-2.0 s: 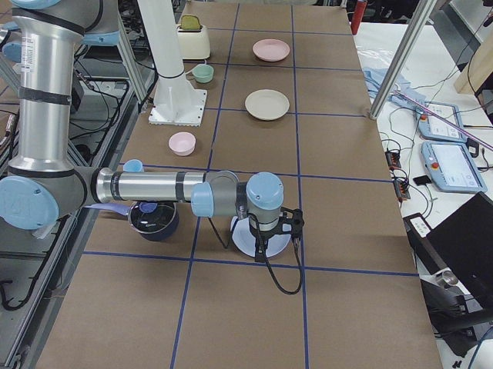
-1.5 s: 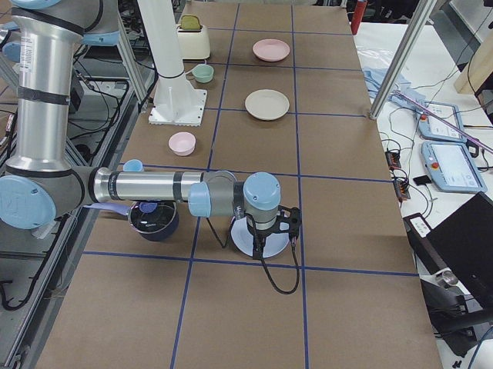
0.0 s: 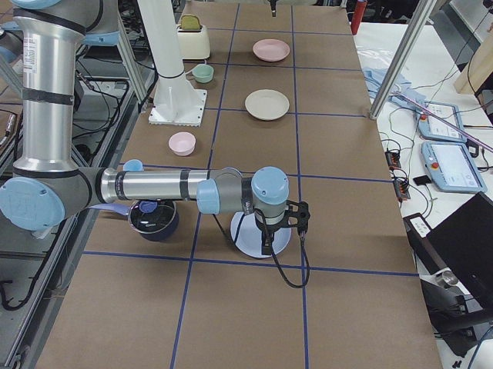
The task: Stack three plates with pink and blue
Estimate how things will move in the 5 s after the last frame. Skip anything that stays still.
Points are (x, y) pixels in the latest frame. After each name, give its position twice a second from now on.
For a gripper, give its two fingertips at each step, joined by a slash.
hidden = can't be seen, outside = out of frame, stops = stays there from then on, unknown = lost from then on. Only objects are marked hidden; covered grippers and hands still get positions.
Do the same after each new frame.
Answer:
pink plate: (271, 50) (271, 50) (271, 50) (270, 47) (269, 44) (269, 41) (280, 45) (277, 52) (275, 59) (273, 66) (272, 75)
light blue plate: (260, 234) (260, 234) (260, 234) (260, 234) (260, 234) (260, 234) (260, 234) (261, 232) (261, 230) (260, 224) (259, 213)
robot's left gripper: (272, 15)/(272, 18) (266, 30)/(266, 34) (265, 39)/(265, 43) (265, 43)/(265, 44) (264, 40)/(264, 40) (269, 32)/(269, 32) (275, 36)/(276, 36) (271, 48)/(272, 48) (269, 52)/(269, 52) (269, 53)/(269, 53) (268, 60)/(268, 60)
robot's right gripper: (270, 222)/(267, 249) (271, 221)/(268, 248) (271, 221)/(269, 248) (271, 221)/(269, 248) (271, 220)/(270, 247) (272, 225)/(273, 251) (269, 240)/(272, 265) (260, 247)/(264, 271) (254, 247)/(258, 270) (254, 251)/(256, 261) (256, 243)/(256, 244)

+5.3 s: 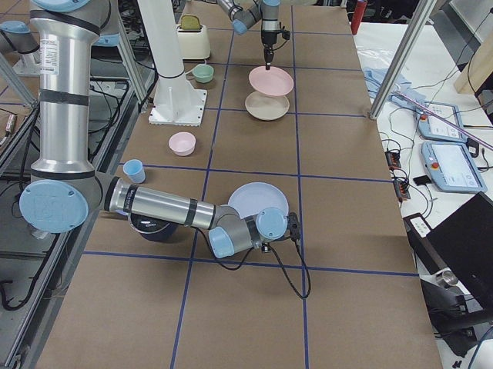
pink plate: (271, 81) (268, 94) (267, 103) stops
light blue plate: (258, 207) (268, 188) (277, 166) (285, 137) (290, 111) (278, 100) (273, 99) (269, 99) stops
robot's left gripper: (266, 70)/(267, 70) (262, 83)/(262, 83) (261, 84)/(262, 86) (272, 73)/(275, 77) (282, 59)/(283, 65) (285, 49)/(284, 55) (286, 47)/(285, 53) (286, 47)/(285, 54) (286, 47)/(285, 53) (290, 37)/(288, 43) (293, 11)/(288, 19)
robot's right gripper: (262, 234)/(262, 235) (270, 216)/(270, 217) (277, 200)/(277, 201) (289, 169)/(289, 170) (290, 129)/(290, 130) (273, 114)/(273, 115) (264, 115)/(264, 115) (265, 113)/(265, 114) (276, 109)/(274, 119) (292, 130)/(290, 146) (291, 180)/(295, 197)

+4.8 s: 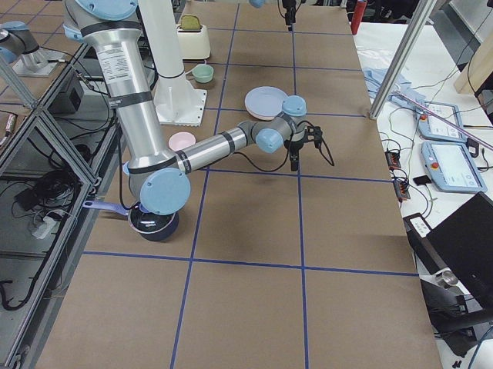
robot's left gripper: (292, 23)/(289, 31) outside/(286, 5) outside outside outside outside/(270, 1) stops
robot's right gripper: (293, 155)/(294, 172) (284, 204)/(291, 224) (272, 223)/(279, 248) (269, 231)/(275, 256) (270, 238)/(273, 266) (265, 234)/(264, 262) (259, 233)/(256, 262) (253, 238)/(249, 267) (252, 242)/(248, 270) stops

